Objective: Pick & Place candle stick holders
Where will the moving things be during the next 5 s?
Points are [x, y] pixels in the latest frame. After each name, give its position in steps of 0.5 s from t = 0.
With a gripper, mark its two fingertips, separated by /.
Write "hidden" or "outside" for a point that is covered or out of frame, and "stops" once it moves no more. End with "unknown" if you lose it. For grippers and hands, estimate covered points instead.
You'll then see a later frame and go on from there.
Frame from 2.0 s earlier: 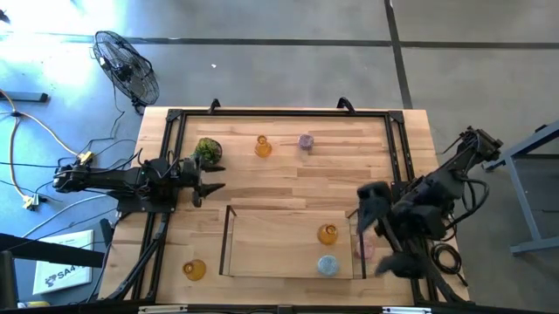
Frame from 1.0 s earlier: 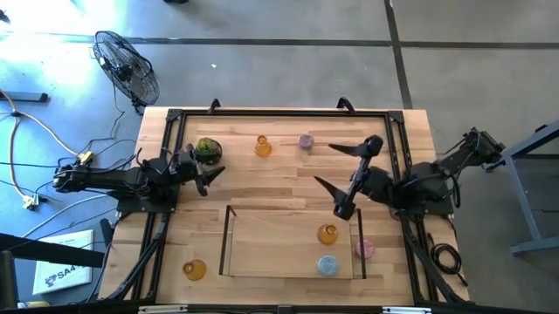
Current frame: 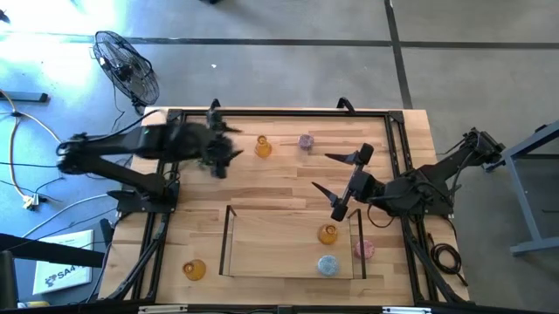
amber glass candle holder: [263, 147] [263, 147] [263, 147] [263, 147] [263, 147] [262, 150] [261, 155] [259, 160] [264, 178] [274, 205] [282, 227]
robot's left gripper: [243, 128]/[244, 146] [250, 114]/[251, 129] [259, 126]/[260, 138] [265, 130]/[265, 142] [264, 134]/[265, 146] [264, 137]/[265, 145] [263, 140]/[264, 147] [262, 151]/[260, 159] [265, 175]/[260, 184] [277, 208]/[270, 216] [288, 220]/[281, 227]
robot's right gripper: [312, 182]/[324, 156] [315, 192]/[326, 164] [318, 199]/[327, 171] [318, 200]/[327, 172] [316, 203]/[324, 176] [313, 206]/[322, 179] [314, 207]/[322, 180] [315, 211]/[323, 184] [327, 211]/[339, 184] [341, 207]/[359, 182] [341, 211]/[358, 186]

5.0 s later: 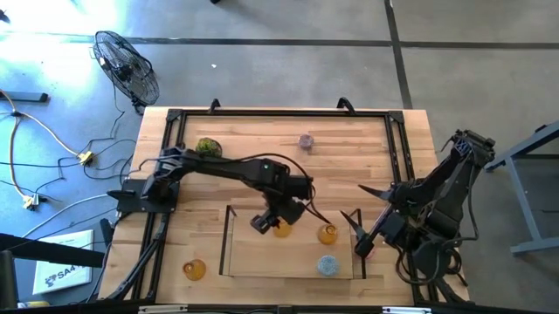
robot's left gripper: [288, 220]/[281, 227] [294, 224]/[287, 230] [296, 227]/[289, 234] [300, 227]/[289, 237] [306, 228]/[295, 239] [292, 200]/[281, 212] [301, 145]/[295, 159] [312, 119]/[312, 133] [310, 130]/[311, 142] [307, 130]/[309, 143] [306, 134]/[307, 146]
robot's right gripper: [341, 211]/[358, 186] [341, 211]/[358, 186] [341, 210]/[358, 186] [341, 210]/[358, 186] [341, 210]/[358, 186] [349, 221]/[364, 194] [349, 221]/[364, 194] [348, 219]/[363, 193] [346, 218]/[361, 192] [330, 208]/[344, 184] [318, 204]/[331, 180]

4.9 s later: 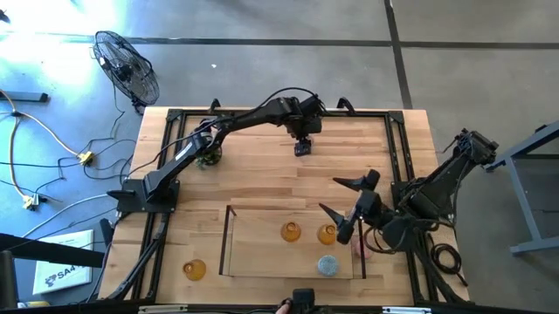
robot's left gripper: [307, 134]/[308, 145] [305, 134]/[307, 145] [306, 135]/[307, 147] [305, 136]/[306, 147] [305, 136]/[306, 147] [305, 137]/[306, 148] [306, 138]/[306, 149] [307, 140]/[306, 151] [313, 151]/[308, 167] [300, 182]/[291, 198] [295, 188]/[281, 205]
robot's right gripper: [319, 204]/[332, 180] [314, 207]/[327, 183] [314, 208]/[326, 183] [313, 209]/[325, 184] [313, 209]/[325, 184] [313, 209]/[325, 185] [313, 209]/[325, 185] [313, 209]/[325, 185] [313, 211]/[324, 187] [321, 225]/[330, 198] [346, 232]/[359, 204]

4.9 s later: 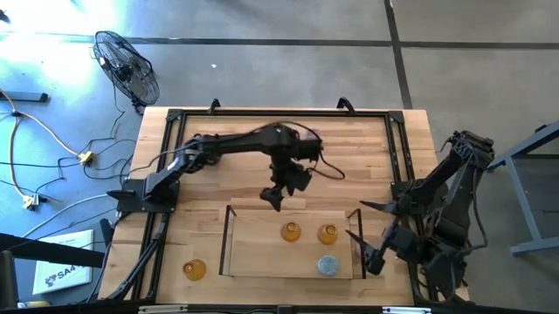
robot's left gripper: [291, 195]/[279, 210] [297, 157]/[282, 182] [269, 146]/[254, 174] [259, 130]/[247, 160] [257, 127]/[248, 157] [264, 128]/[256, 158] [274, 133]/[266, 161] [291, 134]/[284, 161] [304, 137]/[298, 164] [317, 141]/[313, 166] [321, 144]/[316, 169]
robot's right gripper: [346, 229]/[359, 202] [345, 225]/[360, 199] [326, 163]/[343, 140] [305, 117]/[318, 104] [301, 123]/[315, 111] [305, 123]/[320, 113] [304, 131]/[319, 121] [305, 134]/[320, 124] stops

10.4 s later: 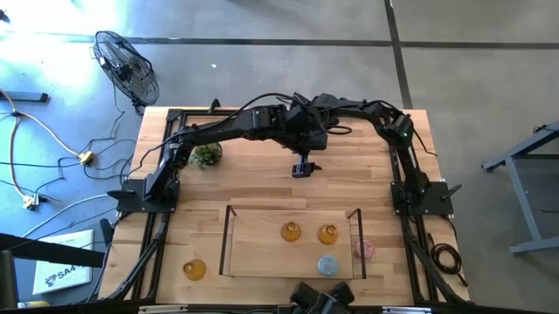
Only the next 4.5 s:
robot's right gripper: [308, 140]/[320, 133] [307, 139]/[319, 132] [306, 139]/[319, 132] [305, 139]/[318, 132] [305, 138]/[318, 131] [306, 137]/[319, 130] [305, 138]/[318, 131] [304, 137]/[316, 130] [299, 139]/[310, 131] [293, 140]/[304, 131]

